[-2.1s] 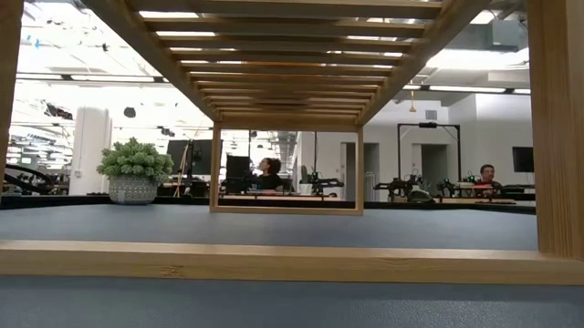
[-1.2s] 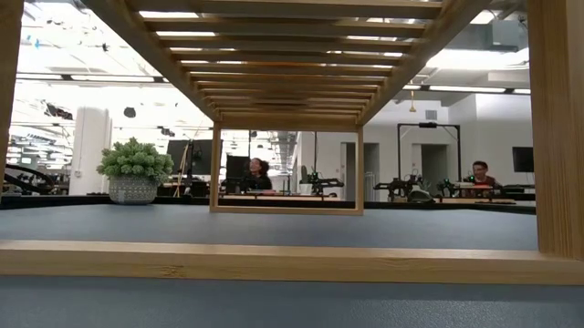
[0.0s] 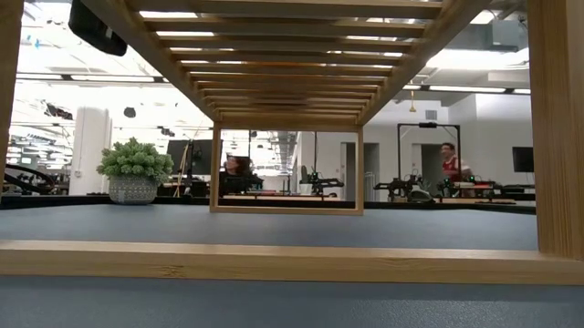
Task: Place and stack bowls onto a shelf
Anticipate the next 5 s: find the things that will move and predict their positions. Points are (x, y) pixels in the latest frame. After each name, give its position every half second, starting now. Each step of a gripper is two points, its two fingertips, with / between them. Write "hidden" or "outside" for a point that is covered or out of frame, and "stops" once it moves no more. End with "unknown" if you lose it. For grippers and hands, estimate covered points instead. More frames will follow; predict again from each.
robot's right gripper: outside outside outside outside/(569, 63) outside/(574, 78) outside outside outside outside outside outside

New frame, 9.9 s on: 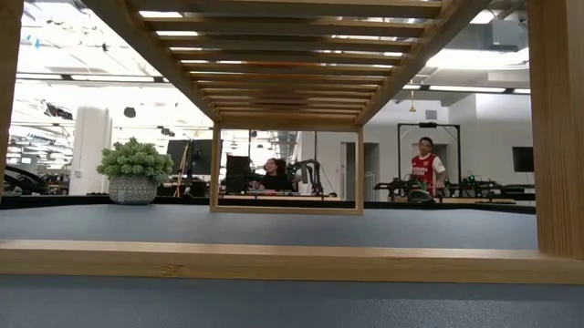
teal bowl: hidden hidden hidden hidden hidden hidden (271, 176) (273, 181) (274, 184) stops

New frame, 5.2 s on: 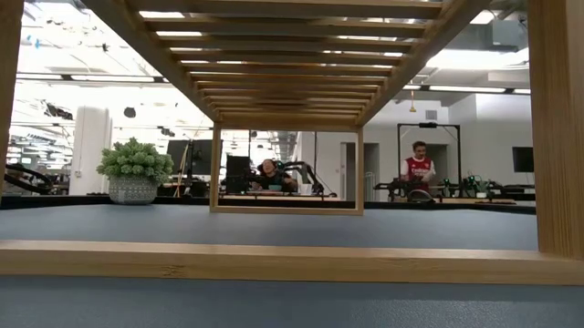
robot's right gripper: outside outside outside outside outside outside outside (377, 11)/(384, 21) (421, 18)/(421, 18) (490, 39)/(491, 39) (419, 12)/(420, 14)

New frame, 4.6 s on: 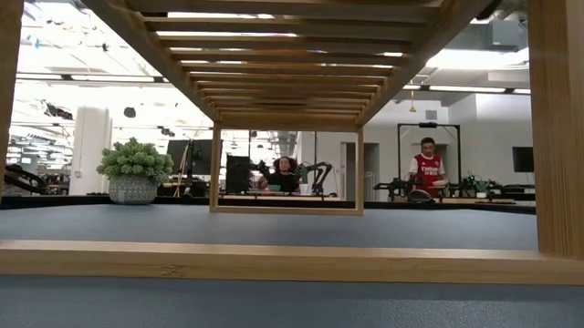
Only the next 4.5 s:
robot's right gripper: (483, 32)/(485, 33) (413, 15)/(414, 18) (392, 25)/(393, 27) (386, 25)/(388, 28) (386, 25)/(388, 29) (382, 26)/(384, 29) (375, 30)/(377, 33) (423, 40)/(425, 43) (420, 3)/(422, 8) (409, 6)/(410, 10)

